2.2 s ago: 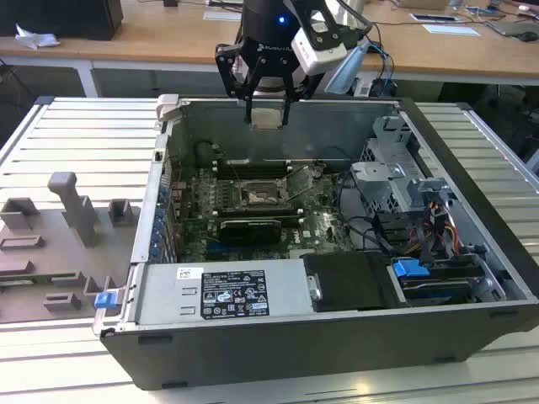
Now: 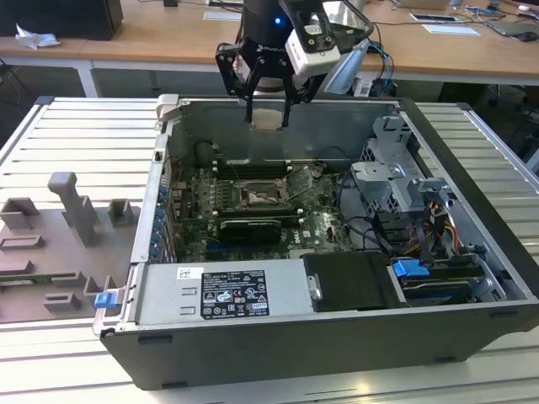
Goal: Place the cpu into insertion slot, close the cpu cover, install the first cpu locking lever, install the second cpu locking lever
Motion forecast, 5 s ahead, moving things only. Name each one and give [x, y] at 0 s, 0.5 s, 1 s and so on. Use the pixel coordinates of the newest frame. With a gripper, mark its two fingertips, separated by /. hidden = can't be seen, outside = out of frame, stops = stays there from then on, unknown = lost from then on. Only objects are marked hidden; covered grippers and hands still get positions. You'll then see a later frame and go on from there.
gripper: [283, 127]/[252, 124] [283, 129]/[252, 126] [283, 130]/[253, 126] [284, 131]/[254, 126] [285, 132]/[255, 126] [285, 133]/[256, 125] [285, 134]/[257, 125] [286, 135]/[258, 125] [286, 137]/[260, 125] stops

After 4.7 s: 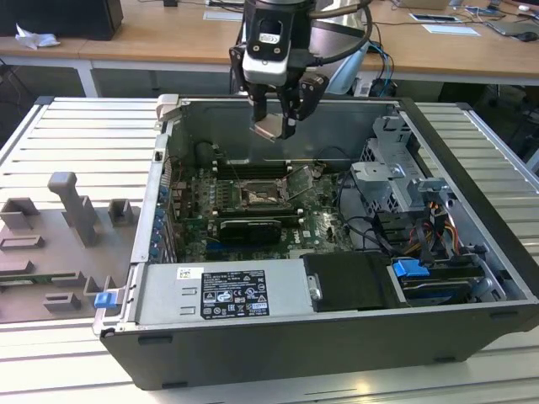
silver CPU chip: [270, 127] [271, 129] [271, 130] [271, 131] [272, 133] [272, 135] [272, 136] [271, 137] [272, 139] [272, 141] [272, 145]
gripper: [286, 139]/[262, 126] [286, 142]/[264, 128] [285, 144]/[266, 129] [285, 146]/[267, 129] [285, 148]/[267, 131] [284, 149]/[267, 133] [284, 150]/[268, 133] [284, 151]/[269, 134] [283, 153]/[270, 135] [282, 156]/[272, 137] [280, 161]/[274, 142]

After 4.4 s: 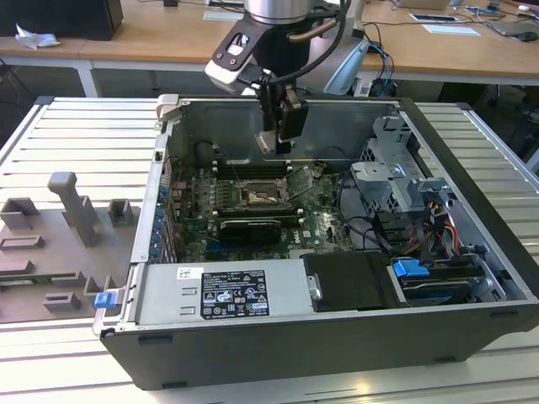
silver CPU chip: [272, 141] [272, 144] [272, 148] [273, 152] [273, 156] [272, 161] [272, 166] [271, 171] [270, 176] [269, 180] [269, 183]
gripper: [282, 155]/[272, 137] [281, 159]/[273, 140] [279, 163]/[274, 144] [279, 167]/[274, 147] [278, 170]/[273, 151] [278, 173]/[273, 154] [277, 179]/[273, 160] [276, 183]/[273, 164] [275, 189]/[273, 170] [275, 194]/[272, 175] [274, 197]/[272, 178]

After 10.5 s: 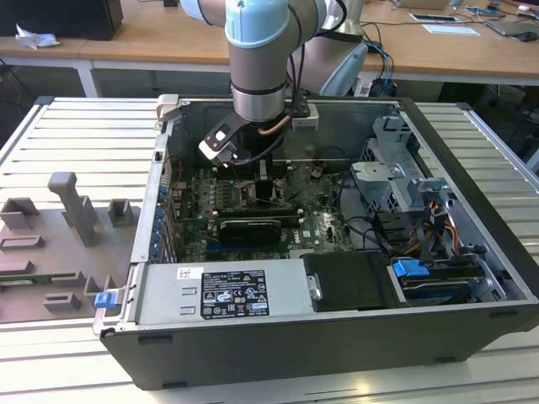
gripper: [264, 206]/[263, 189] [264, 207]/[262, 187] [265, 205]/[262, 185] [264, 202]/[263, 184] [264, 195]/[263, 190] [264, 191]/[264, 191] [264, 191]/[264, 190] [264, 189]/[264, 189] [264, 186]/[264, 186] [267, 186]/[267, 185] [268, 181]/[268, 181]

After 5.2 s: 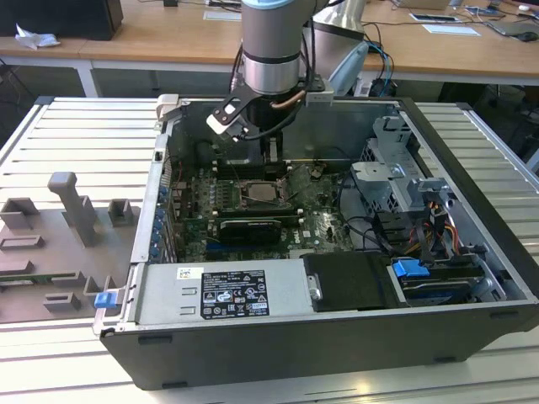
gripper: [271, 181]/[271, 181] [276, 171]/[276, 171] [290, 170]/[290, 170] [300, 170]/[300, 170] [308, 170]/[308, 170] [313, 170]/[313, 170] [320, 171]/[320, 171] [318, 175]/[318, 175] [316, 176]/[316, 175] [313, 176]/[313, 175] [309, 176]/[309, 175]

